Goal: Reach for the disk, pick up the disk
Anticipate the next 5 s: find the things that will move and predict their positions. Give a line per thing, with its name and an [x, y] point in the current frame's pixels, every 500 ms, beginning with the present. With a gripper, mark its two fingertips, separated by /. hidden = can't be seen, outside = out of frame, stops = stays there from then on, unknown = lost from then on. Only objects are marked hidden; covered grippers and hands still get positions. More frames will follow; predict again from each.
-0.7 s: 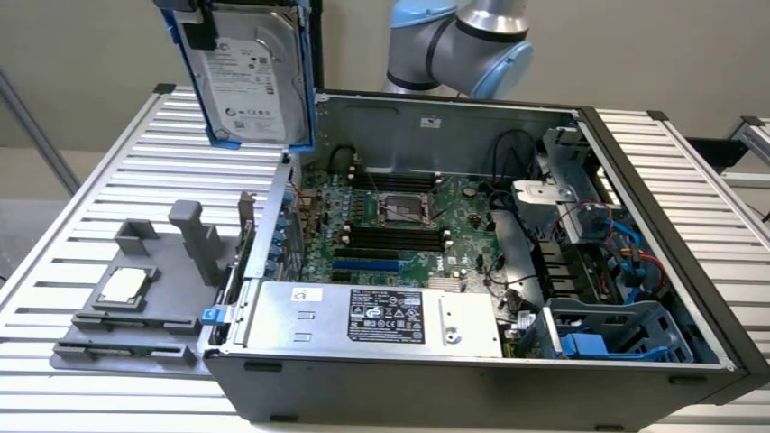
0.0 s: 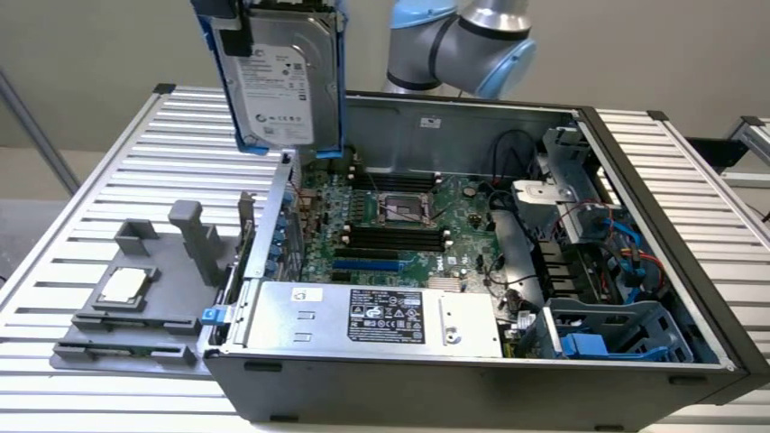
hard drive in blue caddy: [278, 79] [297, 85] [314, 91] [330, 98] [348, 104] [366, 110] [388, 115] [413, 122] [438, 130] [463, 138] [489, 147]
gripper: [246, 37]/[240, 51] [265, 42]/[260, 57] [280, 48]/[275, 64] [297, 55]/[293, 71] [315, 61]/[312, 77] [336, 68]/[333, 84] [357, 73]/[356, 90] [380, 80]/[380, 97] [404, 86]/[405, 104] [428, 94]/[430, 113] [452, 103]/[456, 122]

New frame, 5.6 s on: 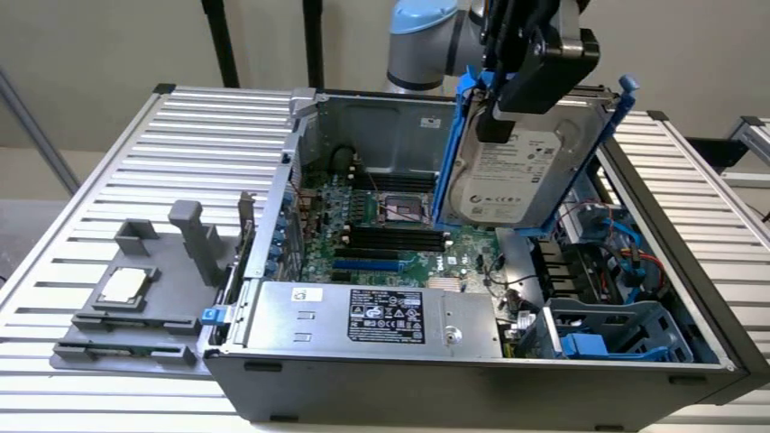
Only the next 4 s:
hard drive in blue caddy: [525, 159] [548, 168] [572, 178] [597, 189] [618, 201] [642, 213] [673, 226] [698, 233] [712, 236]
gripper: [482, 113]/[487, 133] [507, 123]/[513, 144] [532, 135]/[539, 157] [554, 148]/[564, 172] [576, 163]/[586, 189] [603, 176]/[615, 203] [636, 186]/[650, 213] [669, 192]/[686, 220] [688, 194]/[705, 222]

